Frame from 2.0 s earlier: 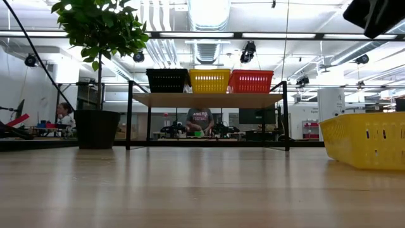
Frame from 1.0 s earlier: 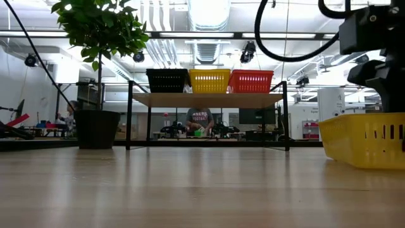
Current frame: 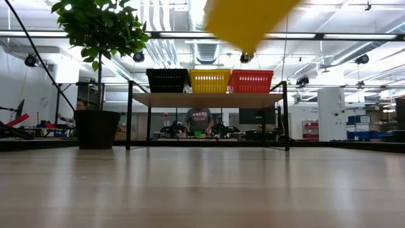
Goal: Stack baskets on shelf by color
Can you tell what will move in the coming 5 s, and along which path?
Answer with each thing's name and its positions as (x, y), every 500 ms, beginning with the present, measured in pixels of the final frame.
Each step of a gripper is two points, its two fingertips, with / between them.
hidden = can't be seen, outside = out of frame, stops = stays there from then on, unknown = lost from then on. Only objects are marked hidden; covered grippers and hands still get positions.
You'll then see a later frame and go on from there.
yellow plastic basket: (252, 9) hidden (213, 12) (213, 35) (212, 54) (209, 61) (208, 68) (208, 69) (209, 72) (210, 74) (210, 76)
robot's right gripper: outside outside (202, 9)/(202, 9) (209, 45)/(209, 45) (207, 52)/(207, 52) (201, 61)/(201, 61) (201, 67)/(201, 67) (201, 67)/(201, 67) (205, 64)/(205, 64) (206, 65)/(206, 66) (216, 49)/(217, 50)

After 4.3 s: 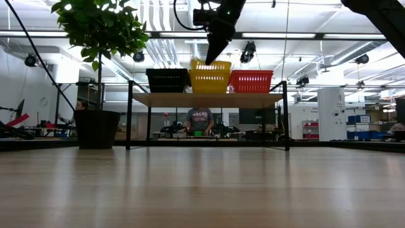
robot's right gripper: (206, 66)/(206, 66) (209, 56)/(209, 57) (236, 35)/(235, 37) outside (361, 8)/(361, 9) outside outside outside outside outside outside

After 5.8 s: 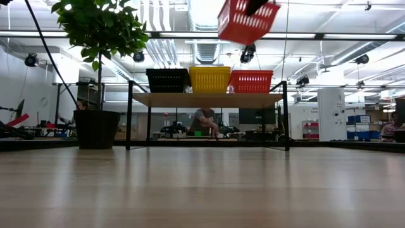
red plastic basket: (247, 20) (251, 63) (249, 73) (250, 75) (250, 77) stops
robot's left gripper: outside outside outside outside outside outside (101, 17)/(100, 17) (96, 27)/(96, 26) (98, 35)/(98, 35) (100, 55)/(100, 55) (100, 83)/(100, 83)
robot's right gripper: (247, 15)/(247, 15) (246, 58)/(246, 58) (245, 73)/(245, 73) (248, 63)/(246, 66) (255, 21)/(252, 26) outside (295, 29)/(295, 29) (322, 30)/(322, 30) (334, 17)/(334, 17) (330, 18)/(330, 18) (328, 22)/(328, 22)

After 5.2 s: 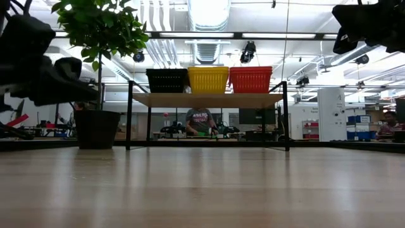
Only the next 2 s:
robot's left gripper: (99, 94)/(99, 95) (96, 121)/(95, 122) (93, 137)/(93, 137) (97, 126)/(97, 126) (97, 126)/(97, 126)

